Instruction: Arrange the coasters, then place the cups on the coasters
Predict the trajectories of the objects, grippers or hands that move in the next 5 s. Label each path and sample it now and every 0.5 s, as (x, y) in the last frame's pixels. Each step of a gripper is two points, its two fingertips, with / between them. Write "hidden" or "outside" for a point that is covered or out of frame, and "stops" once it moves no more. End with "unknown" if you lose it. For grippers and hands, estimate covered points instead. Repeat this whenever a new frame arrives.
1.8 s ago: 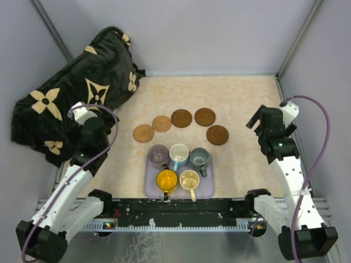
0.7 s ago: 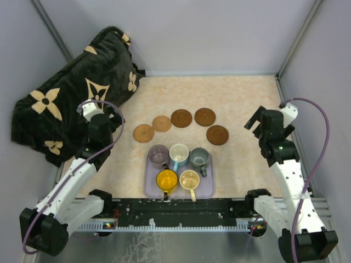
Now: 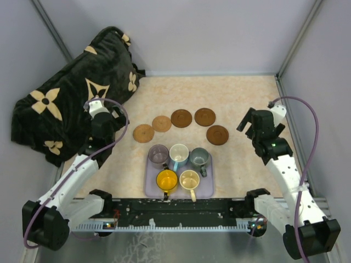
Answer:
dark brown wooden coaster: (217, 135) (217, 135) (217, 135) (217, 135) (218, 135) (227, 128) (234, 122) (235, 120) stops
robot's left gripper: (105, 121)/(122, 112) (110, 123)/(128, 116) (118, 126)/(136, 120) (119, 126)/(136, 121) (118, 129)/(135, 124) stops
robot's right gripper: (245, 124)/(264, 134) (235, 128)/(254, 136) (220, 136)/(228, 138) (215, 132)/(222, 133) (213, 130)/(220, 132) (226, 122)/(233, 125) (231, 115)/(238, 118) (230, 110)/(237, 112) (230, 107)/(238, 109) (211, 105)/(219, 106) (202, 115)/(209, 116)

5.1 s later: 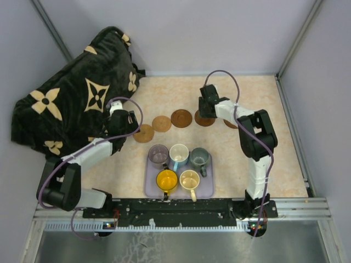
light tan coaster: (144, 133) (144, 133) (144, 133) (144, 133) (144, 133) (144, 133) (143, 129) (138, 125) (133, 124) stops
robot's left gripper: (118, 130)/(135, 125) (118, 131)/(135, 126) (118, 132)/(135, 127) (118, 133)/(135, 128) (118, 133)/(135, 128) (121, 137)/(138, 133) (122, 133)/(139, 129) (118, 131)/(133, 125) (111, 131)/(127, 124) (112, 130)/(128, 124) (114, 128)/(130, 122)
robot's right gripper: (201, 117)/(208, 117) (201, 118)/(208, 118) (204, 120)/(211, 120) (202, 111)/(210, 111) (191, 106)/(197, 105) (179, 121)/(184, 119) (170, 121)/(175, 119) (165, 123)/(171, 121) (160, 124)/(165, 122) (158, 122)/(163, 120) (157, 122)/(162, 120)

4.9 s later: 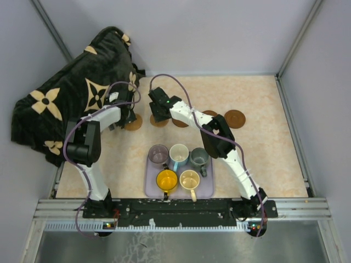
robot's left gripper: (114, 129)/(129, 122) (116, 127)/(132, 120) (117, 127)/(132, 120) (116, 127)/(131, 121) (114, 119)/(130, 112) (118, 122)/(135, 116) (123, 129)/(140, 124) (124, 127)/(142, 123) (122, 129)/(140, 124) stops
robot's right gripper: (157, 122)/(162, 120) (156, 122)/(162, 120) (156, 121)/(162, 119) (157, 118)/(163, 115) (166, 105)/(173, 102) (196, 115)/(204, 113) (204, 118)/(211, 117) (206, 132)/(218, 131) (206, 135)/(216, 135) (205, 132)/(215, 133) (205, 129)/(215, 130)

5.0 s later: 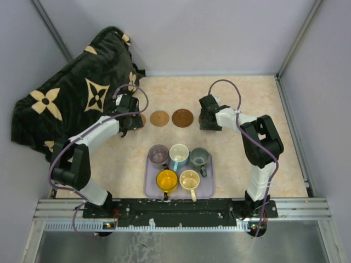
robot's left gripper: (119, 130)/(137, 125) (119, 130)/(137, 125) (119, 131)/(137, 127) (119, 134)/(137, 130) (120, 134)/(137, 130) (122, 133)/(140, 129) (132, 118)/(149, 117) (137, 110)/(154, 111) (142, 113)/(158, 116) (140, 113)/(156, 116) (139, 114)/(155, 116)
robot's right gripper: (205, 129)/(215, 129) (204, 127)/(214, 127) (205, 129)/(215, 129) (216, 132)/(226, 133) (231, 135)/(241, 137) (235, 126)/(249, 130) (236, 124)/(251, 129) (235, 123)/(250, 129) (234, 123)/(249, 128) stops

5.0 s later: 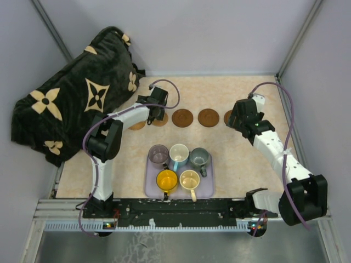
robot's left gripper: (139, 114)/(155, 116) (138, 110)/(154, 113) (128, 98)/(147, 98) (118, 114)/(138, 111) (114, 134)/(134, 130) (118, 141)/(137, 138) (121, 144)/(140, 141) stops
robot's right gripper: (233, 122)/(247, 127) (232, 121)/(247, 127) (231, 112)/(250, 119) (230, 110)/(250, 116) (234, 129)/(253, 135) (215, 159)/(233, 160) (205, 163)/(222, 163) (199, 164)/(212, 164) (199, 168)/(210, 167) (201, 172)/(212, 171) (202, 173)/(210, 172)

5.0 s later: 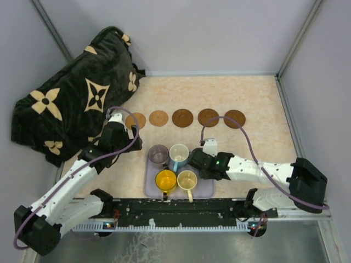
grey-green mug: (199, 159) hidden hidden hidden hidden hidden hidden (238, 110) (236, 113) stops
robot's right gripper: (202, 173)/(210, 172) (201, 172)/(209, 171) (201, 171)/(204, 171) (202, 170)/(205, 170) (204, 156)/(207, 156) (223, 129)/(226, 129) (240, 118)/(243, 119) (236, 118)/(239, 118) (234, 121)/(237, 121) stops

